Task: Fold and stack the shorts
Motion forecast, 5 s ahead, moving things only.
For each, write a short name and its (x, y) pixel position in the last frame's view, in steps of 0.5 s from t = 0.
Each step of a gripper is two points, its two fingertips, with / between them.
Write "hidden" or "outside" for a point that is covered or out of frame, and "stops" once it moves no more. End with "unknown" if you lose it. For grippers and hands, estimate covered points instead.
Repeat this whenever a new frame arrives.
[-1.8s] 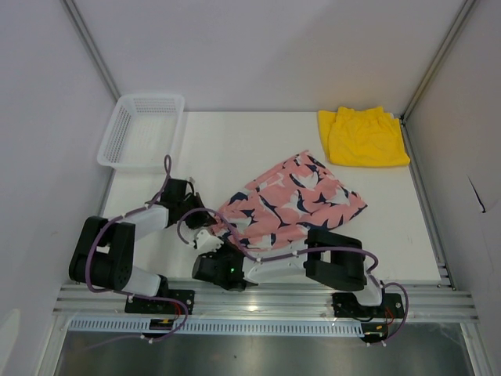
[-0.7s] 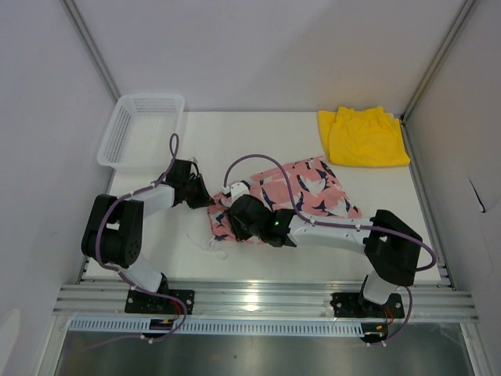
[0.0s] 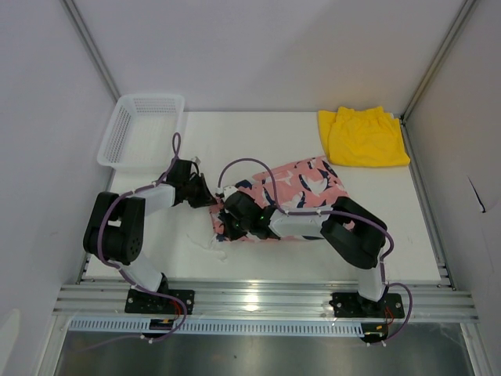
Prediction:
robot's left gripper: (216, 203)/(216, 203) (216, 200)/(216, 200) (218, 201)/(218, 201) (218, 201)/(218, 201) (207, 198)/(220, 192) (207, 203)/(219, 197) (208, 204)/(217, 198) (209, 203)/(220, 197) (209, 203)/(218, 198) (211, 203)/(212, 203) (212, 203)/(212, 203)
robot's right gripper: (225, 234)/(225, 234) (223, 234)/(223, 234) (220, 221)/(220, 221) (219, 229)/(219, 229) (213, 226)/(213, 226) (214, 224)/(214, 224) (216, 219)/(216, 219) (215, 217)/(215, 217) (213, 215)/(213, 215) (211, 215)/(211, 215) (226, 214)/(232, 213)

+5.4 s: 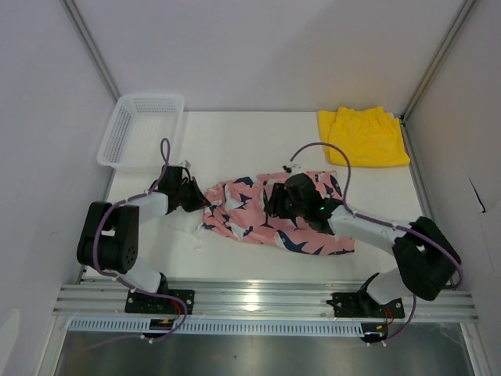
robot's right gripper: (265, 209)/(274, 209) (329, 190)/(342, 195) (326, 183)/(336, 187) (325, 178)/(330, 180) (340, 175)/(340, 175) (329, 175)/(335, 178) (332, 174)/(338, 178) (331, 172)/(336, 175) (325, 172)/(331, 175) (325, 177)/(330, 180) (325, 178)/(328, 179)

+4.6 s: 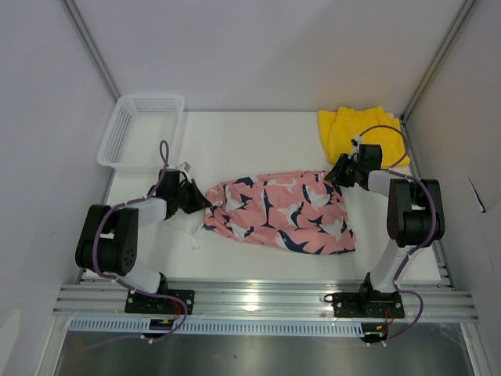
pink shark-print shorts: (284, 211) (284, 211) (284, 211) (285, 210) (286, 209) (284, 209) (279, 209) (270, 209) (261, 210) (252, 211) (250, 213)
robot's left gripper: (211, 205)/(211, 205) (211, 205)/(211, 205) (211, 205)/(211, 205) (211, 205)/(211, 205) (210, 206)/(210, 206) (209, 205)/(209, 205) (203, 208)/(203, 208) (198, 210)/(198, 210) (196, 201)/(196, 201) (193, 188)/(193, 188) (191, 188)/(191, 188)
robot's right gripper: (326, 178)/(329, 180) (325, 178)/(328, 179) (320, 181)/(321, 182) (331, 178)/(331, 178) (335, 173)/(338, 175) (337, 163)/(346, 168) (282, 205)/(282, 205) (242, 213)/(242, 213) (240, 220)/(240, 220) (227, 222)/(227, 222) (231, 209)/(231, 209)

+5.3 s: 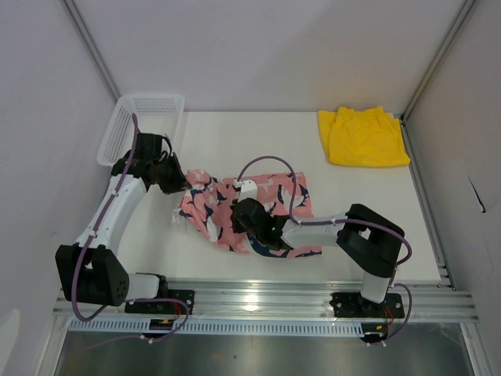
pink shark-print shorts: (250, 213) (246, 213) (239, 211) (242, 212) (245, 213) (247, 213) (240, 216) stops
robot's left gripper: (190, 187)/(190, 187) (186, 187)/(186, 187) (182, 179)/(182, 179) (186, 179)/(186, 179) (198, 177)/(198, 177) (213, 177)/(213, 177) (212, 179)/(212, 179) (210, 176)/(210, 176) (210, 176)/(210, 176) (215, 178)/(215, 178) (221, 181)/(221, 181)
robot's right gripper: (232, 217)/(232, 217) (233, 234)/(233, 234) (234, 239)/(234, 239) (227, 228)/(227, 228) (232, 221)/(232, 221) (230, 217)/(230, 217) (218, 217)/(218, 217) (206, 212)/(208, 213) (241, 177)/(247, 180) (276, 205)/(285, 207) (277, 216)/(285, 217)

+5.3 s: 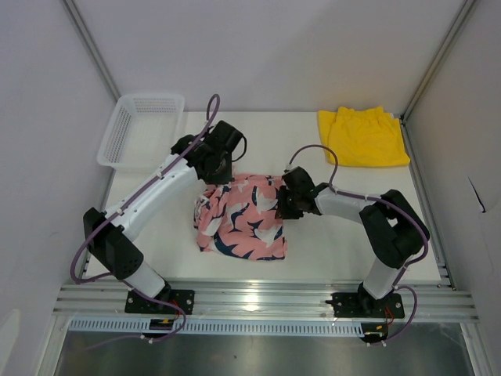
robot's left gripper: (223, 182)/(223, 182) (235, 187)/(235, 187) (249, 190)/(249, 190) (257, 200)/(257, 200) (263, 210)/(263, 210) (259, 206)/(277, 200) (252, 194)/(271, 188) (236, 216)/(255, 216) (245, 218)/(262, 220) (261, 232)/(276, 236) (264, 234)/(280, 239)
robot's right gripper: (276, 217)/(281, 217) (276, 216)/(280, 217) (277, 216)/(280, 216) (277, 216)/(280, 216) (276, 216)/(280, 216) (280, 213)/(286, 215) (288, 202)/(304, 207) (273, 196)/(289, 204) (264, 201)/(278, 207) (270, 204)/(272, 205) (269, 203)/(271, 204)

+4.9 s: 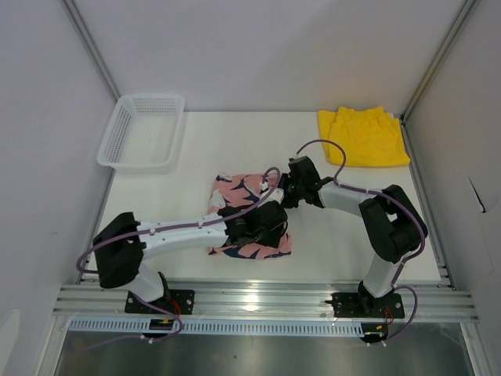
pink shark-print shorts: (249, 217) (244, 215) (243, 215) (246, 213) (251, 211) (254, 211) (254, 211) (255, 208) (258, 201) (261, 195) (261, 195)
robot's left gripper: (262, 233)/(278, 238) (269, 244)/(281, 251) (268, 245)/(277, 250) (269, 245)/(278, 249) (267, 246)/(277, 250) (227, 216)/(242, 217) (216, 223)/(229, 222) (222, 233)/(231, 233) (233, 248)/(240, 249) (271, 259)/(278, 261) (225, 216)/(242, 213)
robot's right gripper: (269, 203)/(271, 204) (266, 198)/(268, 198) (264, 199)/(266, 199) (267, 187)/(269, 188) (266, 191)/(280, 194) (279, 184)/(295, 190) (260, 202)/(264, 205) (272, 218)/(272, 218) (278, 208)/(278, 208) (268, 180)/(281, 184) (279, 181)/(301, 192)

